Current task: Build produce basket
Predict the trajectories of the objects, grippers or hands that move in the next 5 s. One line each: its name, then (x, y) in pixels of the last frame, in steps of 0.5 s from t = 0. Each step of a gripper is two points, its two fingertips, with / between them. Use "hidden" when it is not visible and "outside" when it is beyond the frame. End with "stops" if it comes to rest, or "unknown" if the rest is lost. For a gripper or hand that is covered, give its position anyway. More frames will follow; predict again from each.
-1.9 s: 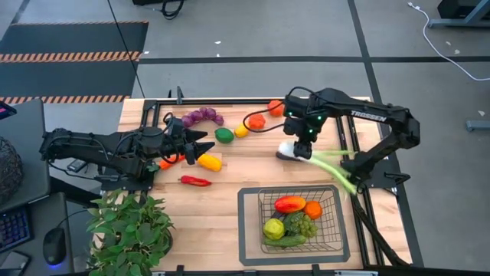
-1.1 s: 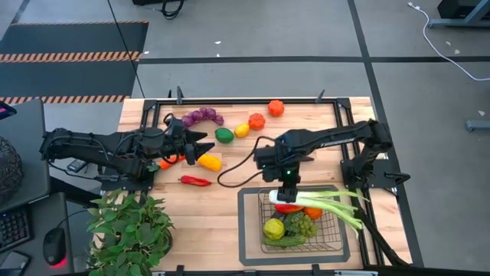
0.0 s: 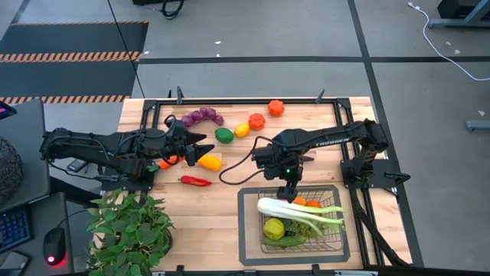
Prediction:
robot's left gripper: (207, 136)/(215, 146) (207, 136)/(215, 145) (207, 136)/(215, 146) (207, 137)/(214, 146) (206, 139)/(214, 146) (206, 139)/(214, 145) (206, 139)/(214, 145) (206, 139)/(214, 145) (206, 138)/(214, 146) (207, 142)/(214, 149) (207, 147)/(214, 156)
robot's right gripper: (291, 203)/(295, 188) (274, 195)/(279, 180) (273, 172)/(279, 157) (293, 168)/(294, 152) (302, 167)/(304, 151) (290, 166)/(292, 155) (296, 164)/(297, 160) (292, 161)/(294, 157) (302, 196)/(303, 190) (303, 222)/(304, 215) (306, 236)/(307, 228)

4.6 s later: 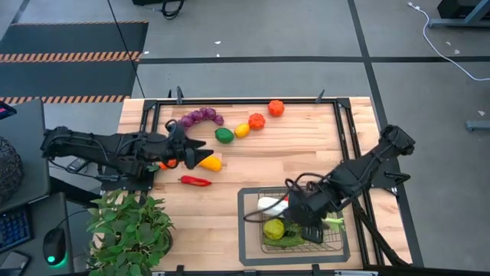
red chili pepper: (195, 181) (195, 181) (195, 181) (195, 181) (195, 181) (196, 182) (197, 183) (218, 178) (251, 161) (271, 144) (278, 139)
robot's left gripper: (207, 143)/(214, 151) (207, 147)/(214, 155) (205, 143)/(211, 159) (188, 157)/(191, 174) (194, 171)/(192, 188) (188, 175)/(186, 192) (188, 184)/(187, 191) (208, 184)/(208, 185) (245, 163)/(245, 164) (263, 150)/(263, 151) (266, 149)/(266, 150)
robot's right gripper: (304, 227)/(305, 220) (305, 236)/(306, 227) (290, 226)/(297, 209) (272, 188)/(280, 174) (278, 161)/(285, 148) (288, 154)/(295, 141) (288, 154)/(295, 141) (291, 156)/(299, 143) (281, 161)/(287, 148) (269, 144)/(276, 132) (270, 139)/(275, 129)

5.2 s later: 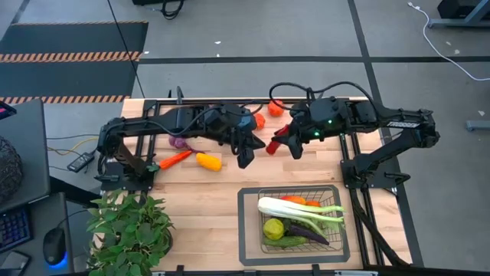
red chili pepper: (279, 139) (298, 162) (310, 188) (313, 210) (318, 230) (320, 234) stops
robot's left gripper: (264, 145)/(265, 146) (252, 133)/(255, 139) (248, 133)/(252, 141) (239, 141)/(241, 150) (228, 152)/(229, 161) (219, 156)/(222, 165) (239, 156)/(245, 162) (235, 125)/(241, 130) (217, 106)/(222, 111) (215, 111)/(221, 115) (216, 114)/(221, 119)
robot's right gripper: (272, 139)/(274, 135) (286, 161)/(286, 158) (307, 189)/(307, 186) (307, 215)/(307, 212) (304, 218)/(307, 209) (287, 186)/(292, 177) (279, 139)/(286, 132) (275, 127)/(283, 121) (262, 119)/(272, 117) (250, 120)/(264, 118) (252, 120)/(266, 117)

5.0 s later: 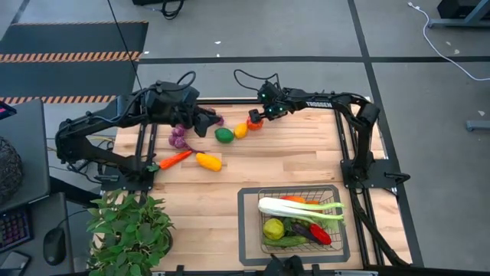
small orange pumpkin: (255, 122) (256, 120) (253, 119) (249, 117) (246, 115) (246, 114) (247, 114) (247, 114) (247, 114) (241, 113) (234, 110)
robot's left gripper: (216, 114)/(221, 119) (216, 115)/(221, 119) (216, 116)/(221, 121) (217, 122)/(222, 127) (217, 122)/(222, 127) (217, 130)/(221, 136) (215, 132)/(219, 138) stops
robot's right gripper: (252, 120)/(266, 117) (251, 120)/(265, 116) (249, 125)/(263, 122) (246, 121)/(259, 118) (251, 127)/(255, 126) (249, 124)/(254, 123) (247, 115)/(258, 113) (244, 112)/(256, 110) (242, 113)/(255, 110) (242, 117)/(254, 115) (237, 114)/(249, 112)

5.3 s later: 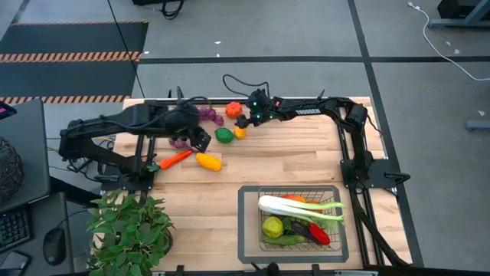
yellow lemon: (240, 130) (240, 130) (240, 131) (254, 139) (274, 160) (289, 197) (292, 227) (286, 238) stops
long yellow pepper: (209, 162) (209, 162) (209, 162) (209, 162) (209, 162) (209, 162) (209, 162) (210, 162) (213, 161) (216, 159) (224, 157)
robot's left gripper: (201, 129)/(207, 134) (205, 149)/(212, 153) (206, 153)/(213, 157) (207, 152)/(213, 155) (208, 156)/(212, 163) (202, 158)/(200, 170) (204, 153)/(202, 166) (202, 156)/(199, 168) (202, 158)/(202, 171) (210, 158)/(214, 170) (214, 157)/(219, 168)
robot's right gripper: (236, 125)/(247, 123) (237, 132)/(249, 128) (236, 137)/(244, 135) (245, 139)/(251, 136) (277, 168)/(281, 162) (295, 207)/(299, 198) (296, 238)/(304, 230) (292, 244)/(307, 234) (296, 243)/(309, 229) stops

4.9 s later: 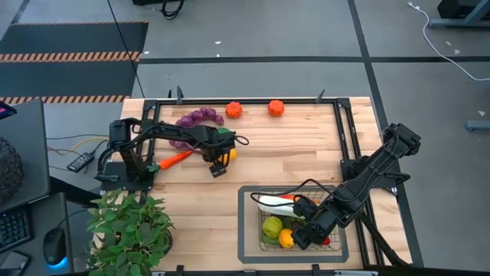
long yellow pepper: (224, 156) (226, 158) (232, 160) (254, 171) (269, 180) (276, 181) (279, 181) (283, 189) (286, 210) (279, 226) (276, 234)
robot's left gripper: (213, 158)/(218, 169) (216, 159)/(221, 166) (223, 165)/(227, 171) (245, 172)/(248, 180) (260, 185)/(262, 195) (268, 188)/(270, 198) (271, 184)/(273, 193) (260, 182)/(263, 193) (235, 174)/(237, 187) (236, 174)/(239, 186) (231, 170)/(233, 182)
robot's right gripper: (295, 241)/(309, 228) (299, 244)/(312, 231) (300, 243)/(313, 230) (295, 232)/(307, 222) (284, 195)/(295, 187) (271, 179)/(281, 171) (270, 181)/(278, 174) (274, 188)/(282, 181) (279, 209)/(287, 201) (272, 227)/(282, 220) (271, 227)/(286, 218)

